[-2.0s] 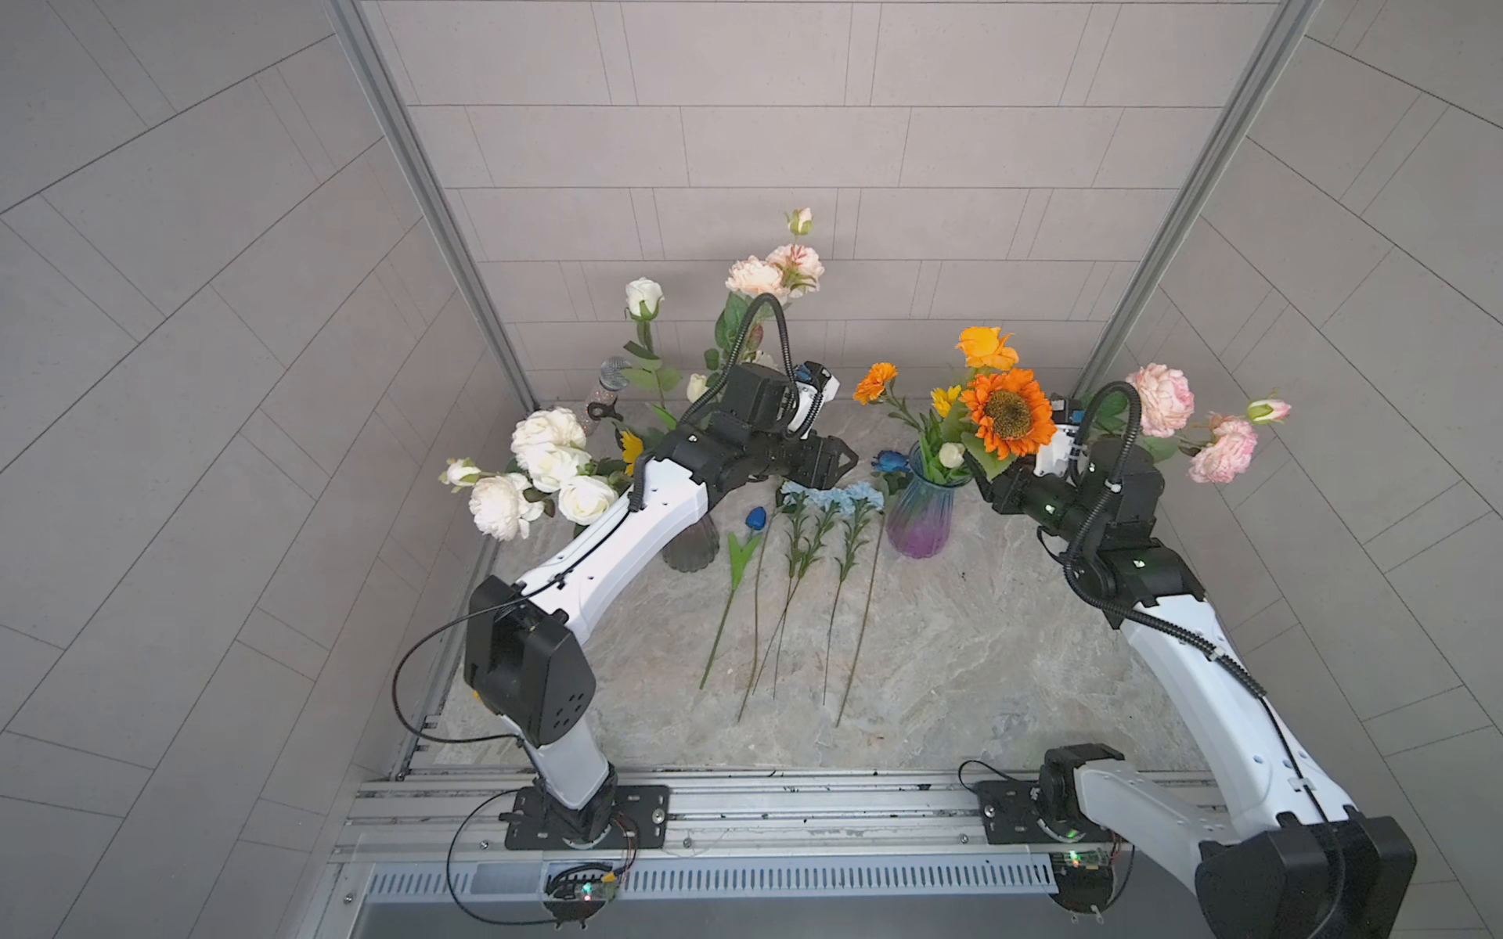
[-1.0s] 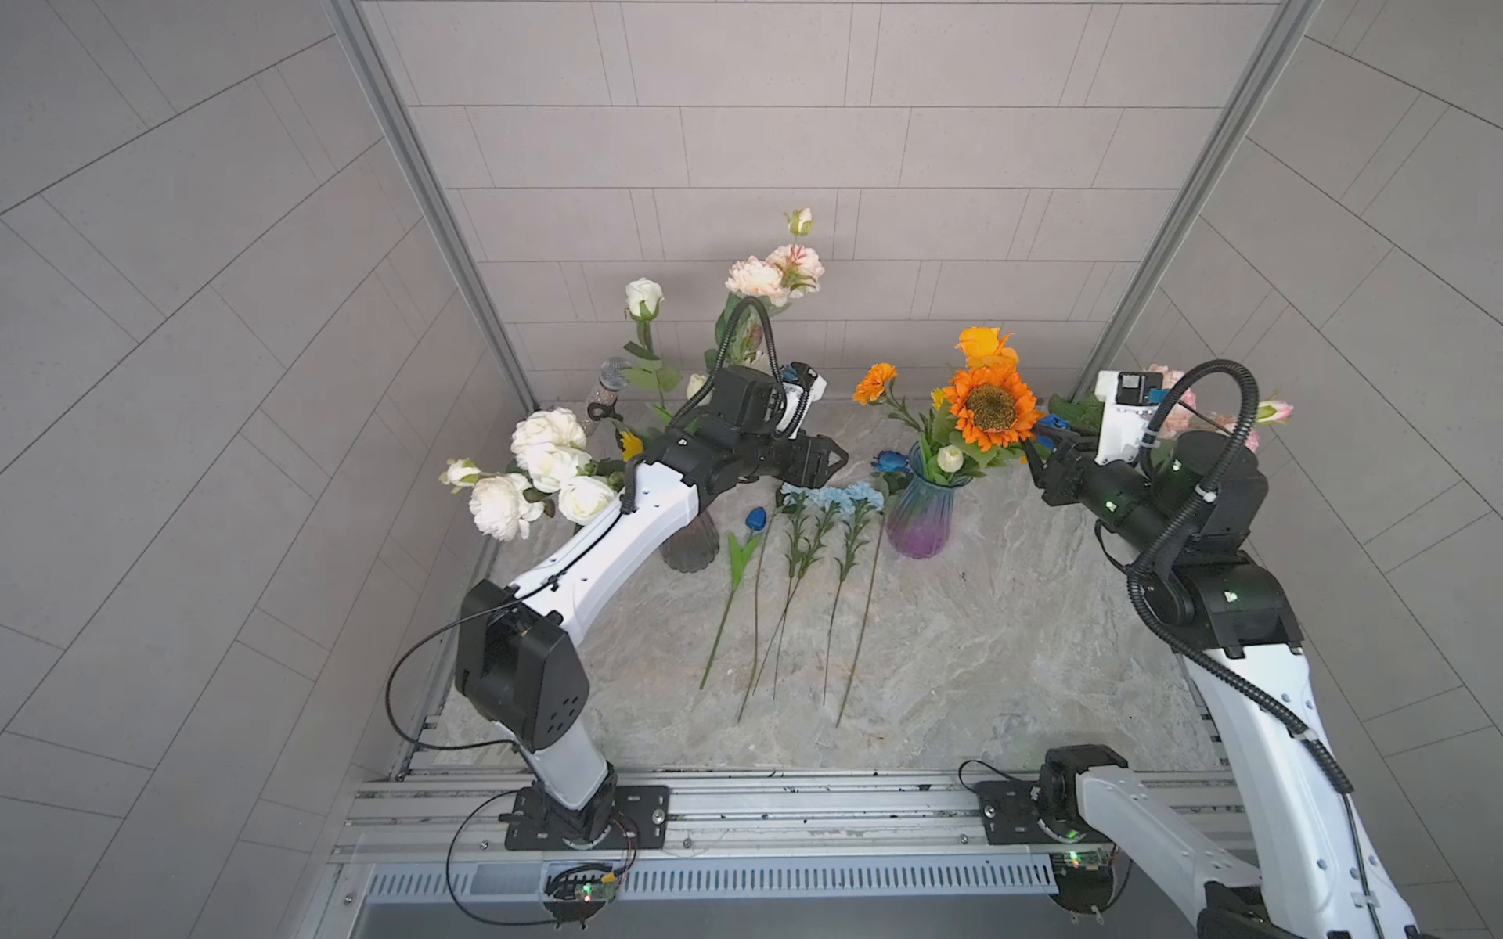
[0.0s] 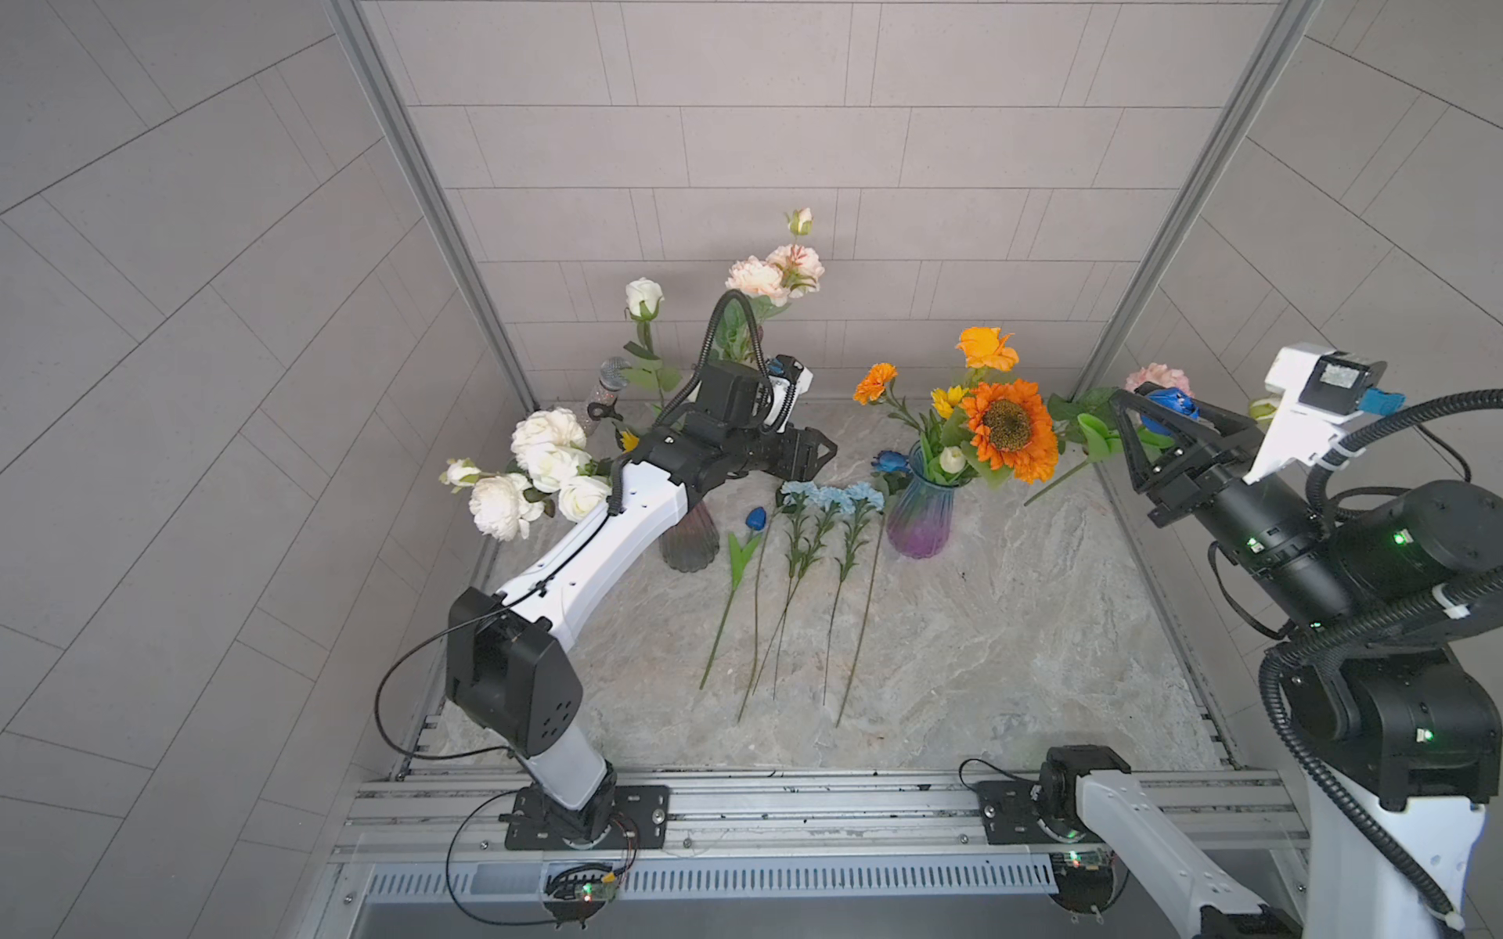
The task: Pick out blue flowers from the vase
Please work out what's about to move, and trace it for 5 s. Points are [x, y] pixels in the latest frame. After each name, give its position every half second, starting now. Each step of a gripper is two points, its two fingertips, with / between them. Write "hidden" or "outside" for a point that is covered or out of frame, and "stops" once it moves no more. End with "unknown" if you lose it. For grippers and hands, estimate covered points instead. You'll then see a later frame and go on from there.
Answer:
blue tulip: [1106, 448] [1041, 512] [950, 569] [872, 584] [815, 575] [805, 584] [796, 592] stops
left gripper: [829, 439]/[834, 455] [806, 437]/[807, 457] [795, 437]/[795, 458] [795, 438]/[794, 460] [796, 441]/[794, 462] [796, 439]/[795, 460] [796, 437]/[796, 458] [832, 426]/[833, 445] [876, 413]/[878, 430] stops
right gripper: [1113, 401]/[1120, 394] [1051, 465]/[1058, 456] [952, 517]/[957, 508] [872, 525]/[877, 515] [822, 507]/[827, 498] [827, 527]/[835, 514] [833, 548]/[844, 530] [868, 556]/[893, 547] [911, 561]/[954, 566] [897, 521]/[951, 521] [901, 494]/[957, 492]

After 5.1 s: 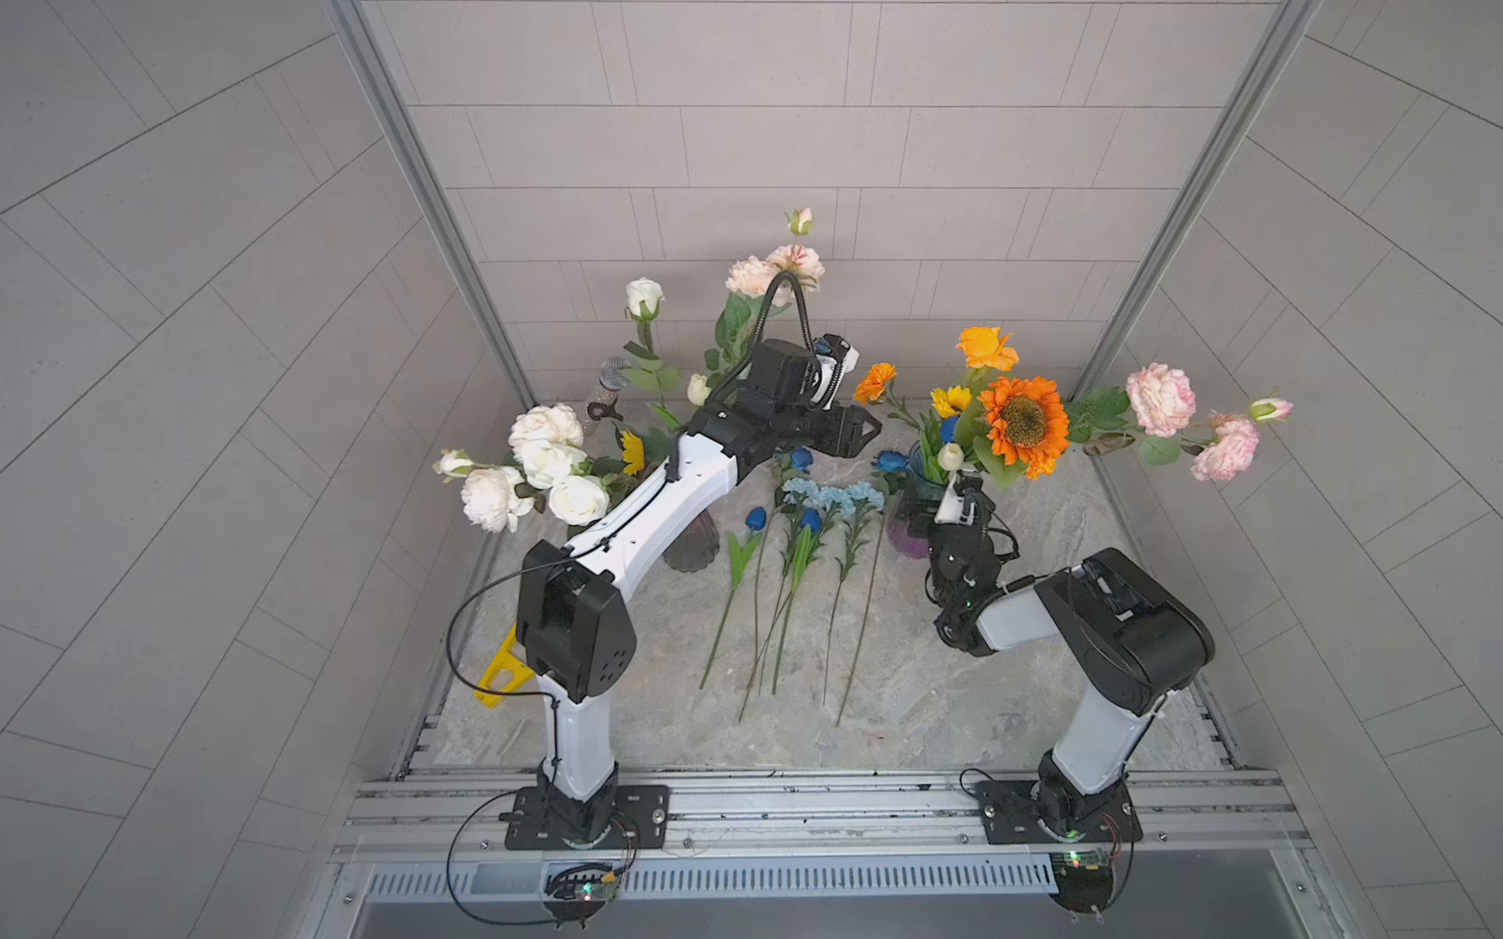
left gripper: [874, 416]/[876, 432] [867, 420]/[869, 437] [869, 418]/[871, 435] [893, 422]/[893, 443] [924, 426]/[920, 453] [939, 428]/[935, 455] [951, 430]/[946, 455] [946, 434]/[946, 446] [938, 409]/[941, 421] [938, 405]/[940, 417] [948, 420]/[950, 431]

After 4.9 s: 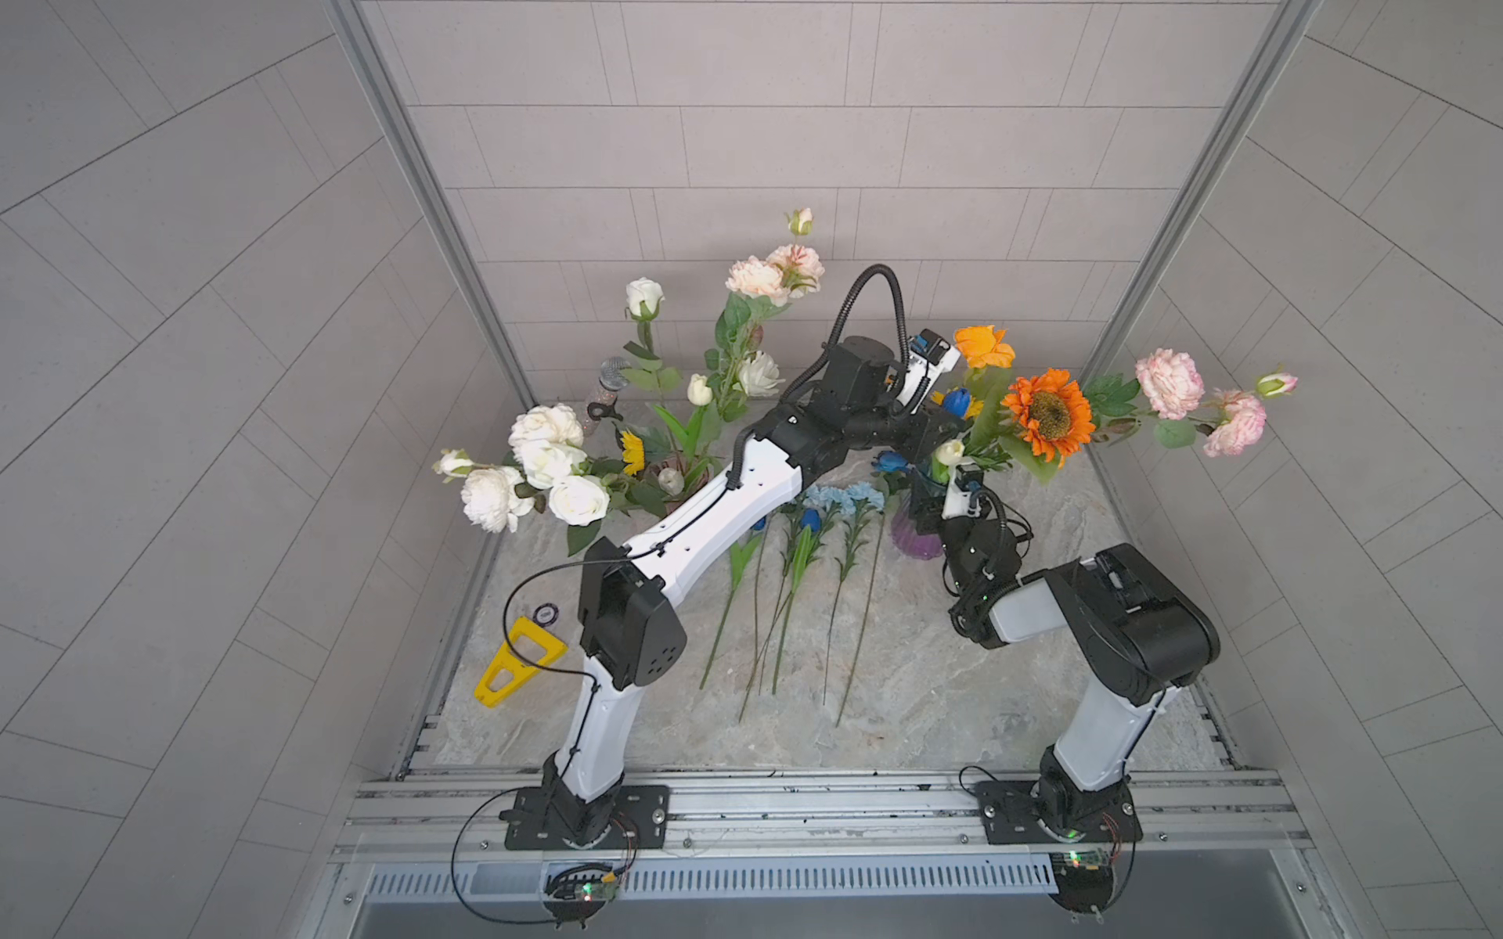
blue tulip: [937, 458] [921, 445] [888, 394] [796, 359] [803, 493] [787, 566] [766, 582] [754, 577] stops
purple and blue glass vase: [928, 509] [928, 509] [928, 509] [942, 512] [961, 500] [954, 469] [956, 455] stops
left gripper: [951, 420]/[954, 432] [930, 407]/[934, 417] [897, 350]/[904, 354] [831, 310]/[841, 317] [829, 439]/[838, 444] [822, 505]/[831, 509] [805, 509]/[817, 514] [770, 495]/[801, 500] [780, 478]/[809, 484] [783, 465]/[811, 472] [794, 462]/[822, 469]
right gripper: [916, 472]/[965, 472] [914, 472]/[963, 472] [916, 472]/[965, 472] [928, 472]/[977, 472] [946, 460]/[996, 460] [942, 432]/[989, 432] [944, 418]/[991, 418] [944, 413]/[991, 413] [943, 416]/[993, 416] [937, 425]/[1000, 425] [942, 458]/[1019, 448]

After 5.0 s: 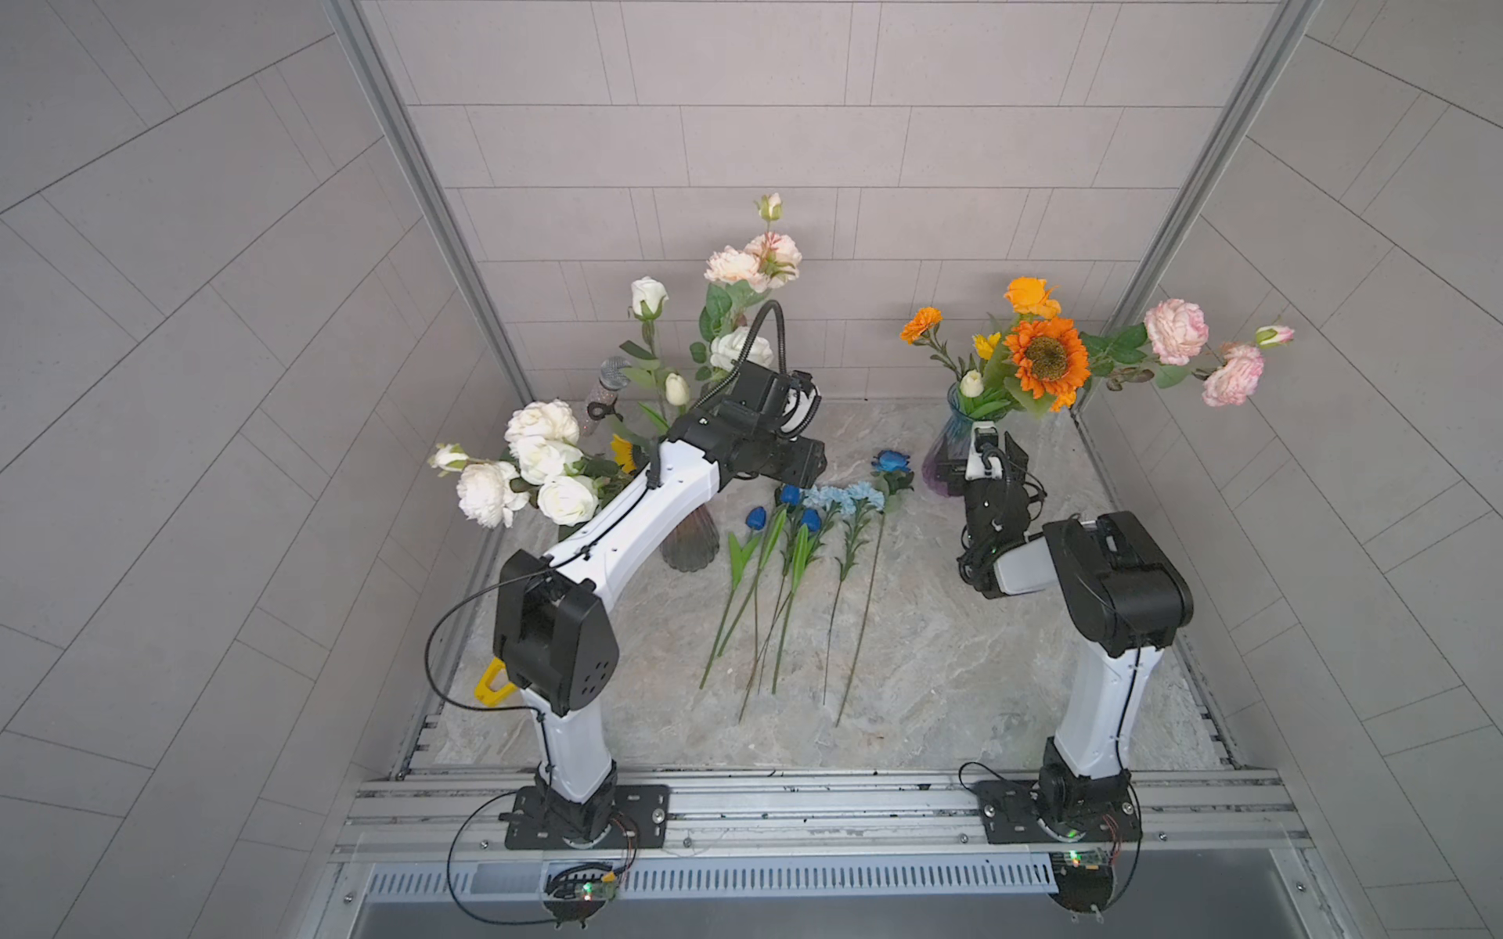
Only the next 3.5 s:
left gripper: [794, 462]/[822, 469] [773, 474]/[804, 483] [626, 542]/[675, 549] [568, 549]/[624, 547] [533, 585]/[608, 559] [564, 559]/[632, 559] [589, 531]/[648, 533] [594, 531]/[655, 533]
right gripper: [942, 458]/[1019, 448] [982, 482]/[1060, 481] [1008, 509]/[1091, 522] [984, 533]/[1066, 541] [974, 531]/[1053, 535] stops

